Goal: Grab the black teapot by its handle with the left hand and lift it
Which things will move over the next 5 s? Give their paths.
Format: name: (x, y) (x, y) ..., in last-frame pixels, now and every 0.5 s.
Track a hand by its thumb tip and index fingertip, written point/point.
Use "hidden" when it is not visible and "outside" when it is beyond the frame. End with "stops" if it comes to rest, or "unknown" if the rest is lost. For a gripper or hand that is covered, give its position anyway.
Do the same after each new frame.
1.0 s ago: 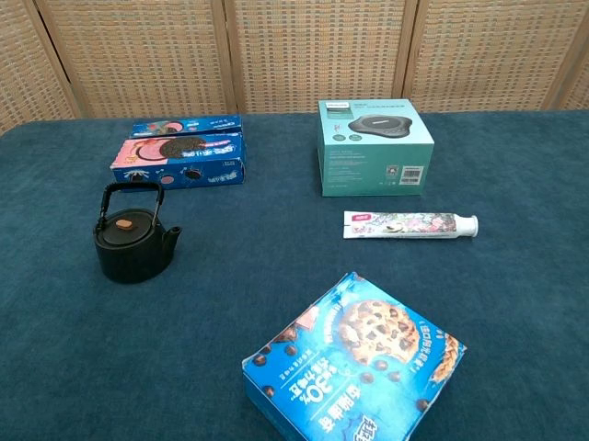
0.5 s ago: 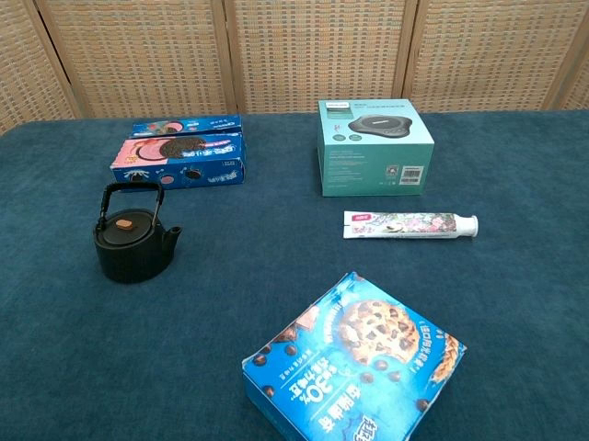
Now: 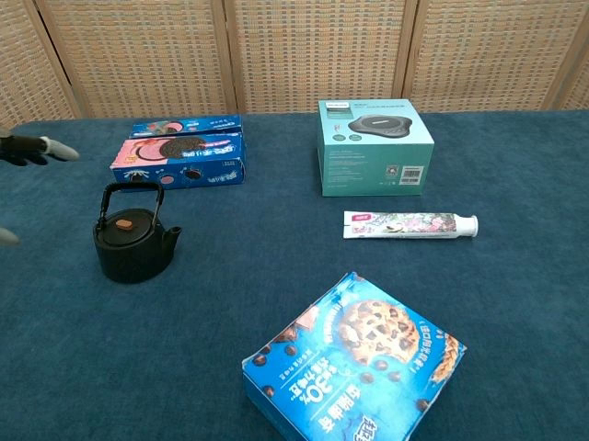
black teapot: (135, 239) (135, 239) (135, 241) (139, 242) (137, 247) (136, 250) stops
left robot hand: (17, 241)/(77, 156) (107, 229)/(142, 168) (104, 227)/(142, 166) (97, 213)/(142, 148) (43, 247)/(132, 169) (13, 284)/(106, 222) (26, 290)/(108, 233) (45, 301)/(123, 243) (46, 318)/(123, 256) (47, 330)/(124, 267) (47, 341)/(123, 276)

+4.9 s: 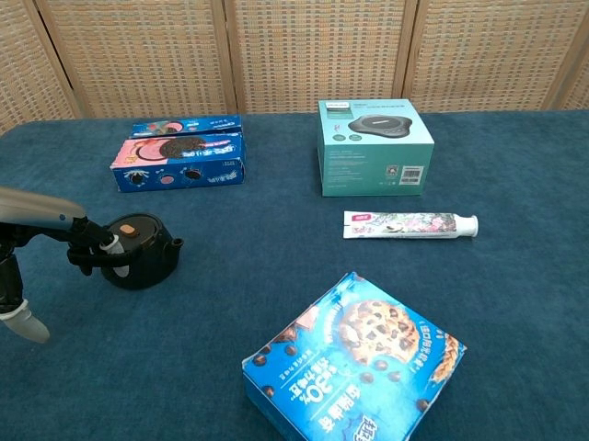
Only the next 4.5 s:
black teapot: (134, 251) (131, 253) (128, 255) (112, 271) (96, 276) (69, 257) (59, 243) (64, 244) (40, 258) (36, 254)
left robot hand: (47, 339)/(123, 275) (48, 346)/(121, 283) (54, 346)/(106, 299) (60, 332)/(61, 271) (56, 299)/(19, 225) (63, 244)/(3, 192) (65, 207)/(0, 184) (63, 198)/(1, 189) (59, 193)/(0, 190) (59, 187)/(0, 186)

